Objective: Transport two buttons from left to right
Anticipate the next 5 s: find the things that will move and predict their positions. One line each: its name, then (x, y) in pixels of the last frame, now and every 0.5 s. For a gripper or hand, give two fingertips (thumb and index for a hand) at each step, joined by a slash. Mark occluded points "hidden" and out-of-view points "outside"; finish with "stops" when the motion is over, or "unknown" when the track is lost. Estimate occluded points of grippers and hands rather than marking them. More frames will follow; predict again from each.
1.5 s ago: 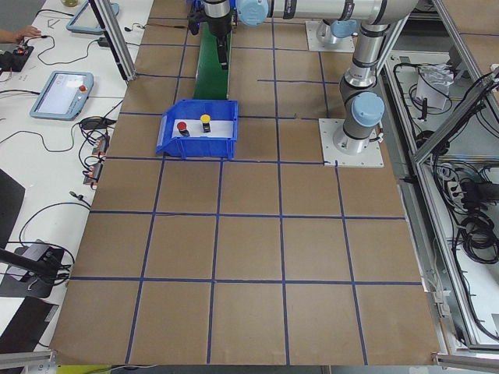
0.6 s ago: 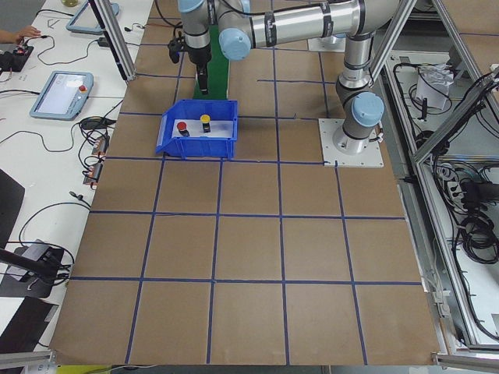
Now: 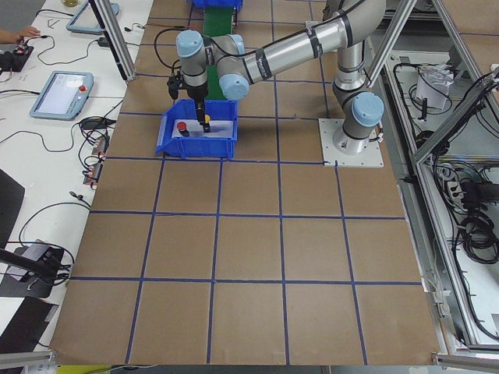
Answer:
yellow push button: (206, 123) (206, 123) (206, 123) (206, 123) (206, 123) (206, 122) (206, 108) (206, 94) (206, 86) stops
robot's left gripper: (203, 124)/(202, 108) (203, 127)/(200, 110) (206, 130)/(202, 113) (208, 132)/(203, 115) (207, 131)/(204, 119) (206, 127)/(204, 119) (207, 118)/(204, 111) (206, 98)/(205, 90) (206, 87)/(206, 80) stops

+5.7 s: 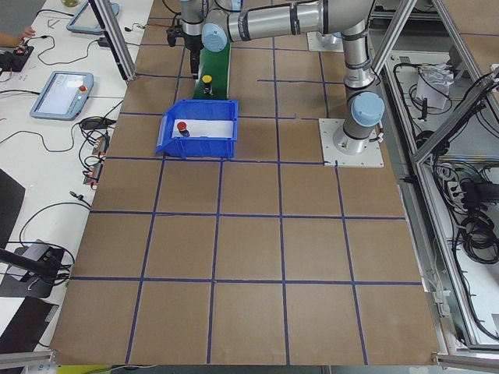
yellow push button: (207, 85) hidden hidden hidden hidden hidden hidden hidden (210, 67) stops
red push button: (182, 129) (182, 129) (182, 129) (182, 129) (182, 129) (183, 126) (184, 117) (194, 101) (205, 85) stops
robot's left gripper: (196, 79)/(197, 66) (184, 106)/(182, 89) (182, 127)/(178, 110) (185, 136)/(178, 120) (182, 137)/(177, 123) (182, 133)/(179, 126) (184, 119)/(181, 112) (195, 96)/(194, 89) (204, 83)/(204, 77) (202, 88)/(204, 82) (202, 88)/(205, 82)
robot's right gripper: outside outside outside outside outside outside outside (230, 0)/outside (226, 5)/(210, 1) (223, 5)/(207, 1) (222, 3)/outside

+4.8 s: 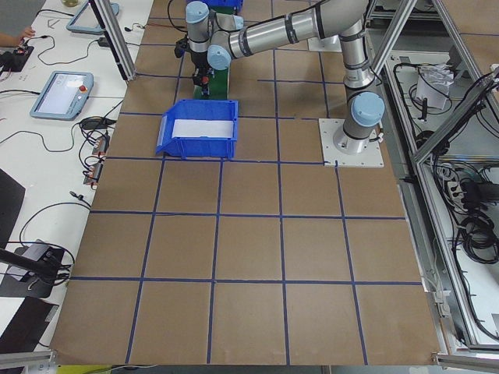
yellow push button: (210, 65) (210, 63) (210, 60) (210, 59) (210, 57) (210, 55) (211, 53) (211, 51) (211, 50) stops
red push button: (205, 86) (207, 85) (209, 84) (209, 83) (209, 80) (209, 78) (209, 76) (210, 74) (210, 72) stops
human hand: (33, 30)/(35, 34) (33, 30)/(35, 34) (33, 30)/(35, 34) outside outside outside outside (6, 52)/(9, 52) stops
robot's left gripper: (201, 88)/(203, 83) (204, 89)/(207, 83) (200, 86)/(207, 74) (209, 75)/(215, 61) (219, 67)/(223, 52) (227, 68)/(231, 53) (230, 70)/(232, 55) (232, 74)/(234, 59) (236, 75)/(236, 60) stops

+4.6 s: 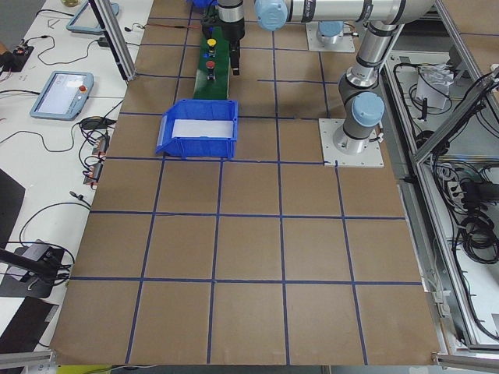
yellow push button: (211, 48) (212, 46) (212, 45) (212, 43) (212, 41) (212, 39) (213, 38) (213, 36) (213, 35) stops
red push button: (211, 70) (211, 68) (211, 67) (211, 65) (211, 63) (211, 61) (212, 59) (212, 57) (212, 55) stops

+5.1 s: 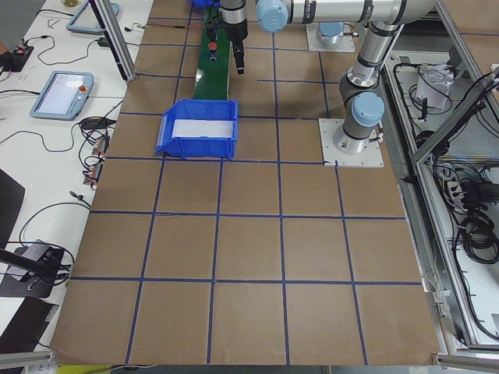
yellow push button: (213, 31) (213, 29) (214, 28) (214, 27) (214, 25) (214, 23) (214, 22) (214, 20) (214, 19) stops
red push button: (213, 51) (213, 50) (213, 48) (213, 47) (214, 45) (214, 44) (214, 42) (214, 40) (214, 39) stops

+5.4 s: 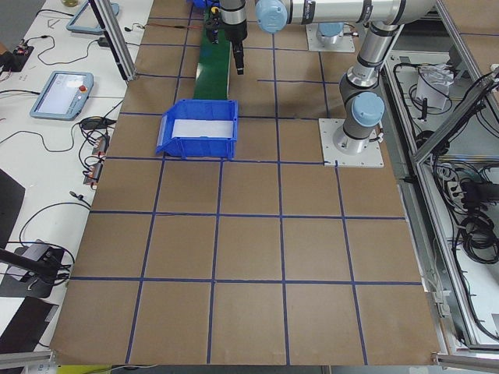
red push button: (214, 34) (214, 33) (215, 31) (215, 30) (215, 28) (215, 27) (215, 25) (215, 24) (215, 22) stops
robot's right gripper: (222, 8)/(206, 8) (222, 8)/(206, 8) (222, 9)/(206, 8) (222, 9)/(206, 8) (222, 8)/(206, 8) (220, 9)/(208, 9) (217, 2)/(210, 2) outside outside outside outside

